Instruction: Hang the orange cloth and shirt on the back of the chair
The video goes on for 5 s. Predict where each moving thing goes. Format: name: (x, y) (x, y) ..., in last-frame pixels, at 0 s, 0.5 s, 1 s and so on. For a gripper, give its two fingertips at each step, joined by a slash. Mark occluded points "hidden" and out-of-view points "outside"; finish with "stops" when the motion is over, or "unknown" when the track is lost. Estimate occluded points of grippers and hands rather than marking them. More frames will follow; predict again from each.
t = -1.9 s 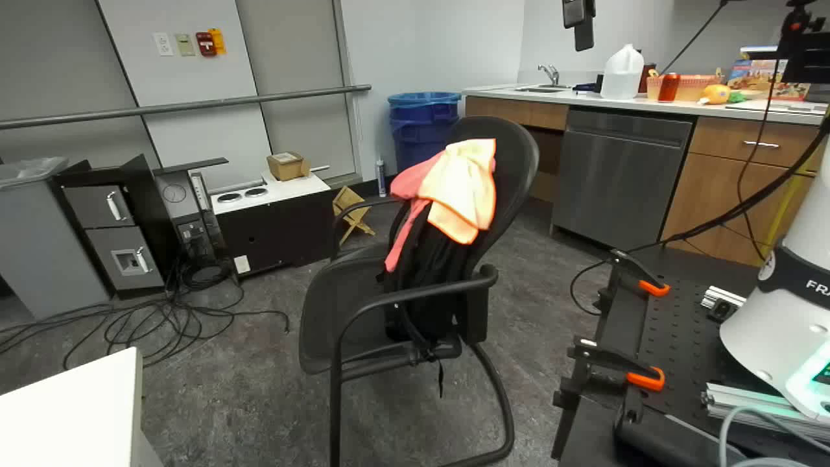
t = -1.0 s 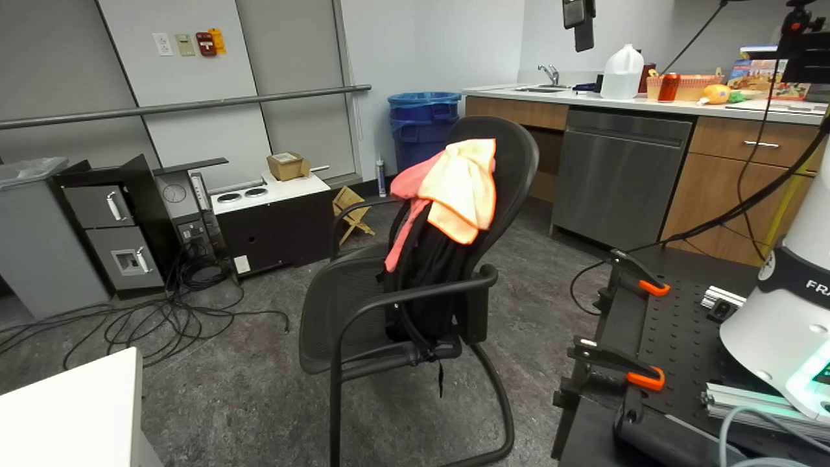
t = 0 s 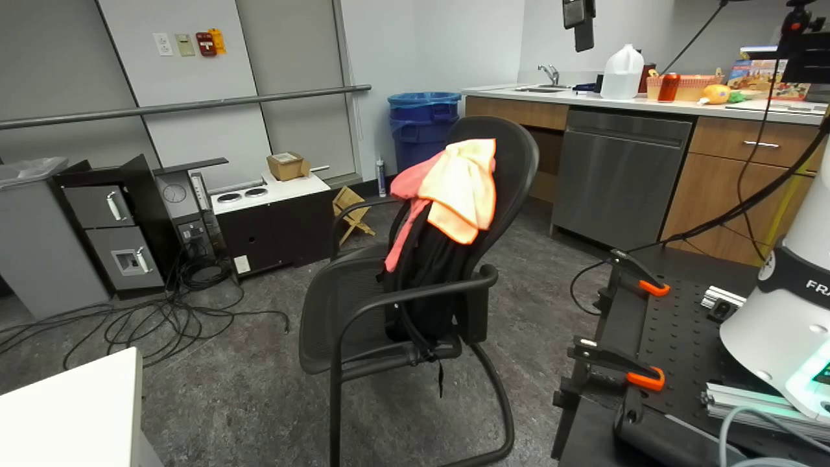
gripper: (584, 49)/(574, 28) (584, 49)/(574, 28) (584, 49)/(574, 28) (581, 46)/(570, 29) (547, 40)/(532, 38) (511, 43)/(491, 45) (510, 42)/(490, 44) (498, 63)/(476, 67) (494, 95)/(472, 103) (491, 121)/(468, 130) (489, 140)/(464, 150)

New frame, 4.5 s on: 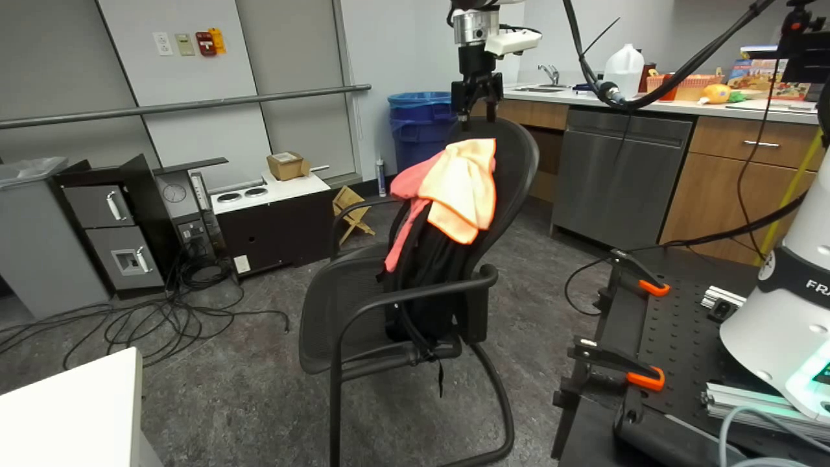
gripper: (491, 123)/(467, 132) (489, 141)/(464, 151) (492, 139)/(467, 149) (487, 146)/(475, 150) (481, 147)/(480, 147) (486, 138)/(478, 142) (495, 130)/(472, 139) (490, 137)/(463, 146) (478, 153)/(453, 160) (469, 161)/(459, 164) (463, 162)/(463, 162)

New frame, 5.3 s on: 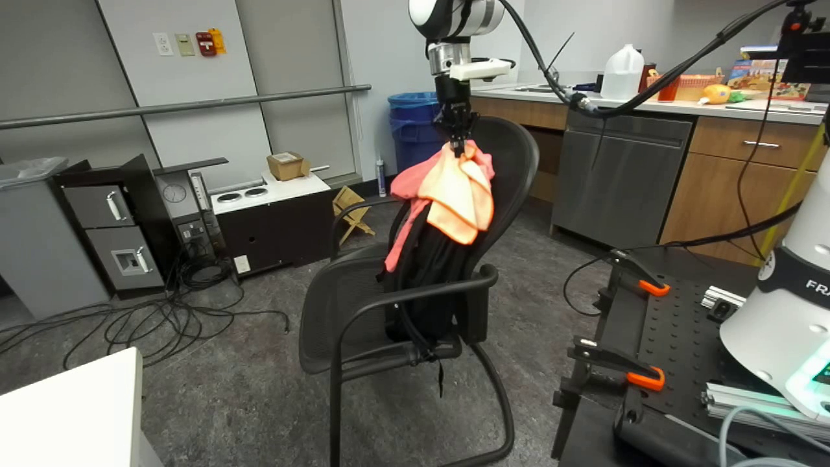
light orange cloth: (459, 192) (467, 168) (478, 146) (503, 133) (510, 141) (511, 148) stops
gripper: (461, 156)/(460, 157) (464, 124)/(464, 125) (485, 96)/(485, 96) (518, 84)/(518, 84) (534, 95)/(534, 95) (543, 107)/(528, 108) (551, 100)/(518, 101) (532, 86)/(499, 86) (498, 86)/(467, 87) (485, 110)/(455, 114) (477, 137)/(449, 143)

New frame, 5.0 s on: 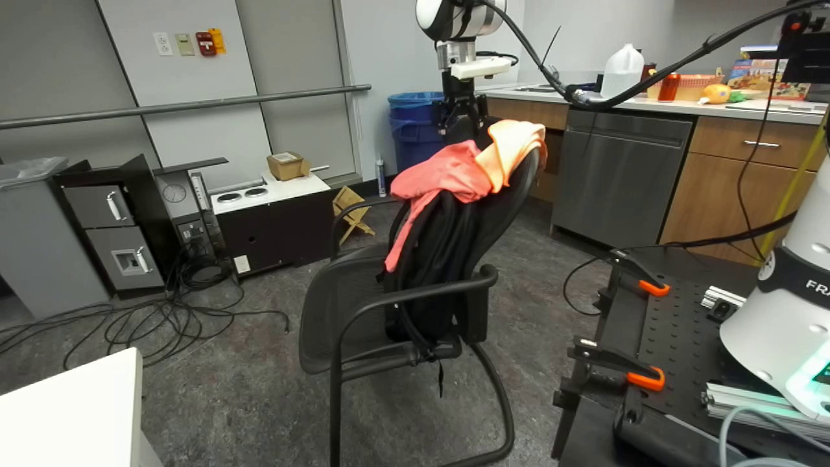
coral pink shirt: (436, 183) (436, 183) (436, 183) (437, 163) (424, 127) (434, 99) (452, 88) (466, 94) (479, 96) (478, 111) (473, 121)
gripper: (477, 137)/(449, 143) (470, 151)/(450, 156) (460, 148)/(457, 149) (447, 111)/(446, 111) (429, 51)/(428, 51) (435, 15)/(433, 14) (465, 14)/(463, 13) (483, 40)/(482, 40) (509, 41)/(507, 40) (535, 46)/(524, 41) (542, 40)/(514, 25)

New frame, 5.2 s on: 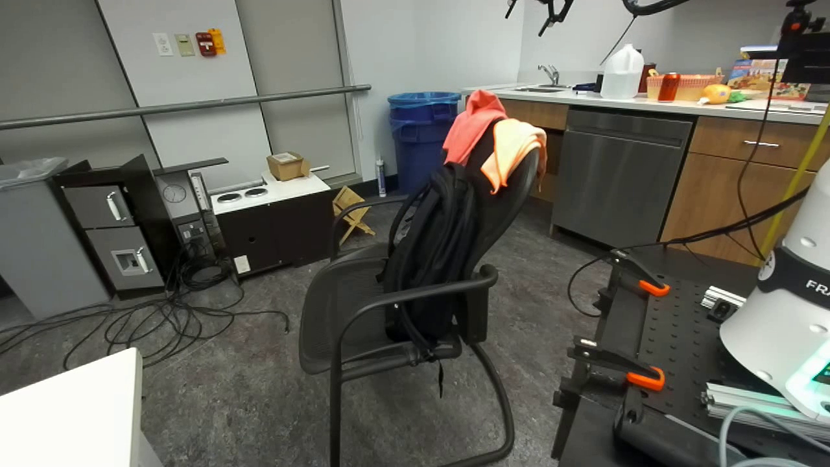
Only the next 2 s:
gripper: (539, 33)/(509, 17) (544, 22)/(510, 6) (570, 18)/(533, 7) (579, 15)/(542, 3) (583, 16)/(546, 3)

